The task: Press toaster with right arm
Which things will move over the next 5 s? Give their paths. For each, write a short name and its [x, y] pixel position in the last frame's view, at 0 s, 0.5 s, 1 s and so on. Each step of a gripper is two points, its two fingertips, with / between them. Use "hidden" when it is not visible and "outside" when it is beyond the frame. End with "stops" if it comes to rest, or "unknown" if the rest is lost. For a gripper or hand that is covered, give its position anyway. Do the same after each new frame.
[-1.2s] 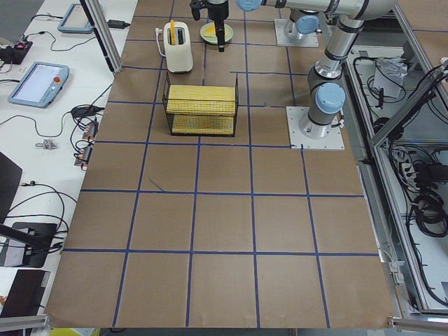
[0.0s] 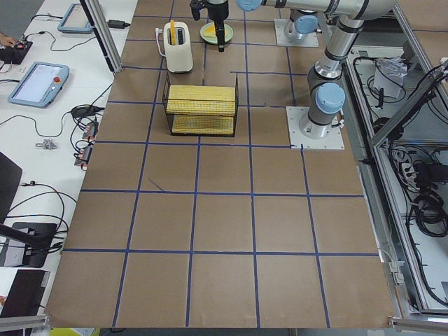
left black gripper: outside outside outside outside outside outside outside [178, 17]/[178, 16] [177, 20]/[177, 19] [176, 23]/[176, 22] [175, 26]/[175, 24]

